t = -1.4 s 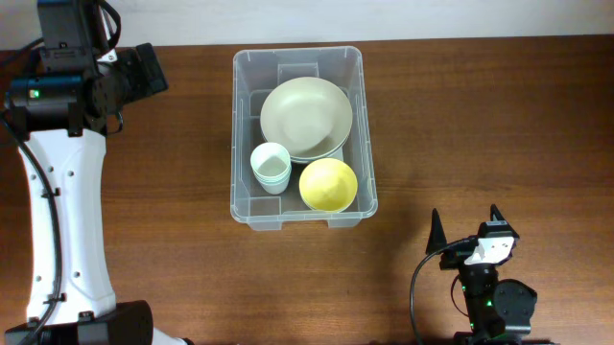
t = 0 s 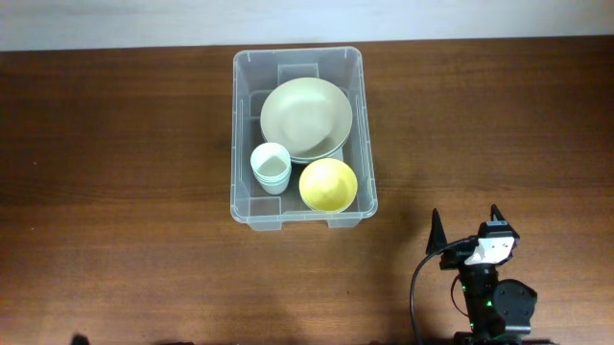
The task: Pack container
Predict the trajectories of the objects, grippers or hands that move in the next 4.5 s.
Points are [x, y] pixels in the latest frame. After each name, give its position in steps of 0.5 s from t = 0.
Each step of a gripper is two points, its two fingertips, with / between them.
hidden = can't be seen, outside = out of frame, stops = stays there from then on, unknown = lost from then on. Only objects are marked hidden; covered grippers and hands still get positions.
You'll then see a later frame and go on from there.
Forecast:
robot's left gripper: outside/[82, 328] [77, 228]/[141, 208] [132, 221]/[183, 208] [141, 225]/[190, 214] [148, 220]/[201, 218] stops

